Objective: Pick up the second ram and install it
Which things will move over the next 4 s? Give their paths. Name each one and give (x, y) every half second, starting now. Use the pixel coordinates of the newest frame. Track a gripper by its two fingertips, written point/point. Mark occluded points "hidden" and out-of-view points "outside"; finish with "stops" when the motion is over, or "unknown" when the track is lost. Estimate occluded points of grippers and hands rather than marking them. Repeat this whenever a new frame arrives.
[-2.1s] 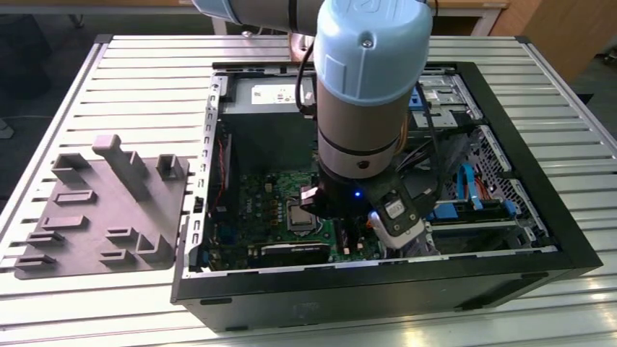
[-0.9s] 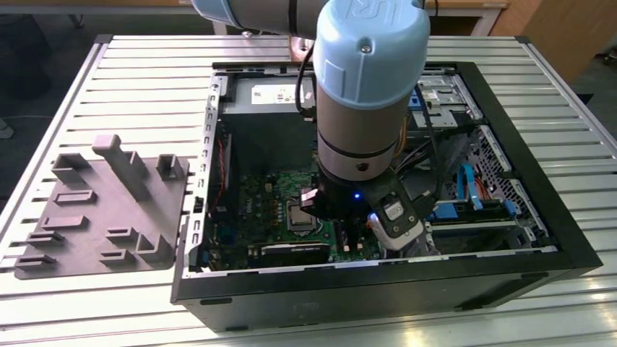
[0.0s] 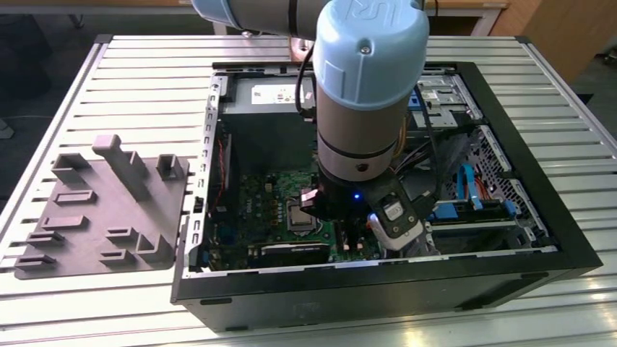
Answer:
gripper: (346, 228)/(346, 228) (346, 226)/(346, 226) (347, 223)/(347, 223) (349, 219)/(348, 219) (349, 217)/(349, 217) (349, 217)/(349, 217) (348, 214)/(348, 214) (347, 208)/(347, 208) (346, 203)/(346, 203)

